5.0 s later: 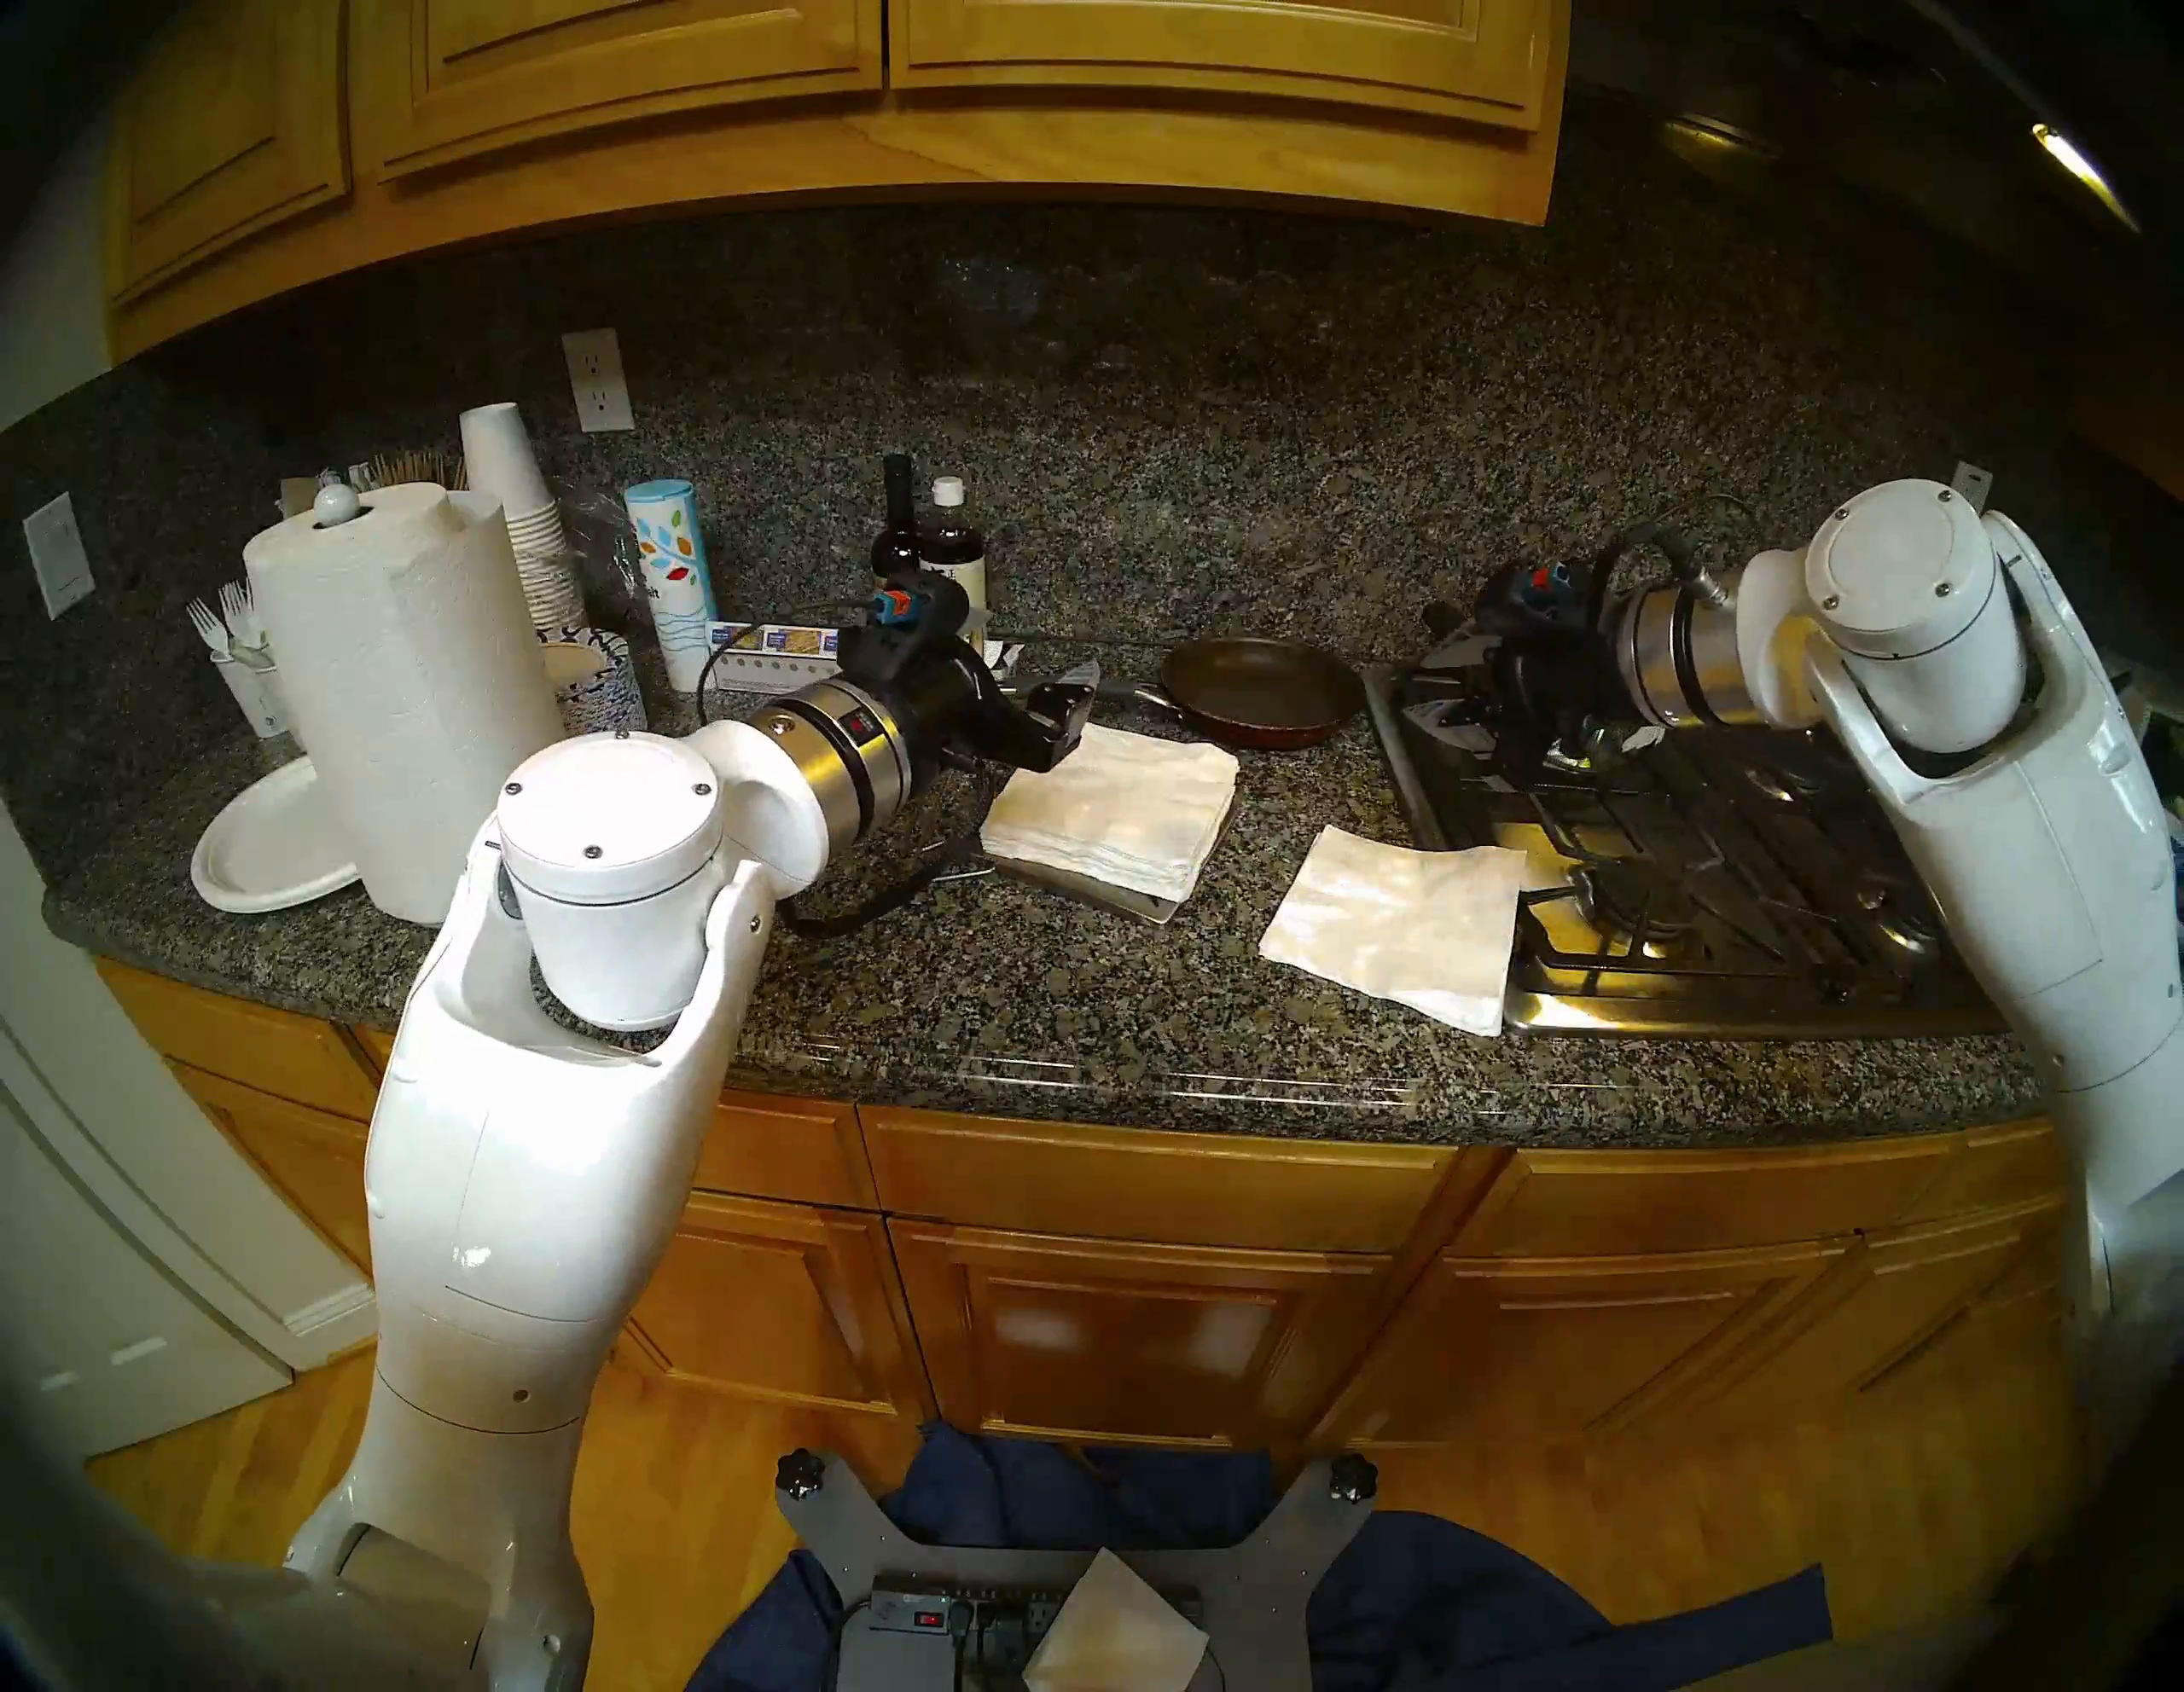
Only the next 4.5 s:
metal wire weight arm of napkin holder: [969, 720] [969, 720] [969, 720] [969, 720] [978, 716] [1002, 714] [1054, 742] [1089, 781] stops
robot's left gripper: [955, 628]/[1061, 681] [855, 559]/[970, 605] [813, 578]/[926, 623] [898, 661]/[912, 666] [932, 672]/[937, 675] [972, 670]/[979, 673] [999, 674]/[1007, 677] [947, 607]/[955, 610] [909, 629]/[935, 640] [878, 626]/[981, 670]
robot's right gripper: [1476, 656]/[1454, 711] [1449, 636]/[1425, 690] [1431, 647]/[1423, 666] [1437, 656]/[1431, 670] [1440, 664]/[1433, 678] [1441, 671]/[1434, 685] [1452, 676]/[1445, 690] [1454, 679]/[1447, 693] [1434, 633]/[1427, 647] [1433, 598]/[1408, 644]

